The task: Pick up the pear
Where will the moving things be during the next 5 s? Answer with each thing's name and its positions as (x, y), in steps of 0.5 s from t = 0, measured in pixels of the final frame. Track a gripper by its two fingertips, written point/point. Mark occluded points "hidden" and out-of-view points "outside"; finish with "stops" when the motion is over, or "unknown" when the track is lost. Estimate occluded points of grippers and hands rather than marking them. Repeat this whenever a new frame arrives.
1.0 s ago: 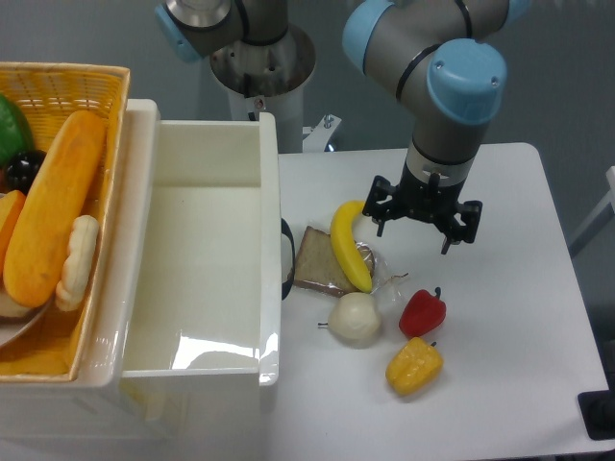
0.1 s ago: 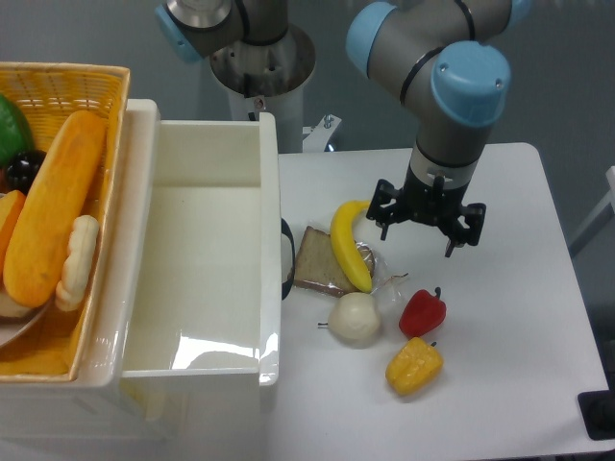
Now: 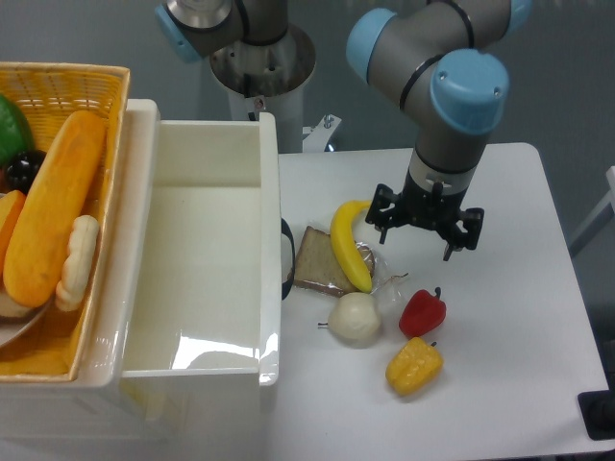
pale white pear: (355, 318) (355, 318) (355, 318) (355, 318) (355, 318) (355, 318) (355, 318) (355, 318) (355, 319) (367, 308) (387, 278)
gripper: (443, 256)/(386, 239) (432, 272)/(377, 254) (414, 301)/(365, 274) (405, 312)/(371, 271) (384, 325)/(359, 280) (378, 329)/(354, 285) (376, 332)/(351, 288) (374, 332)/(349, 291) (370, 324)/(356, 304) (383, 318)/(367, 298) (405, 284)/(389, 264)

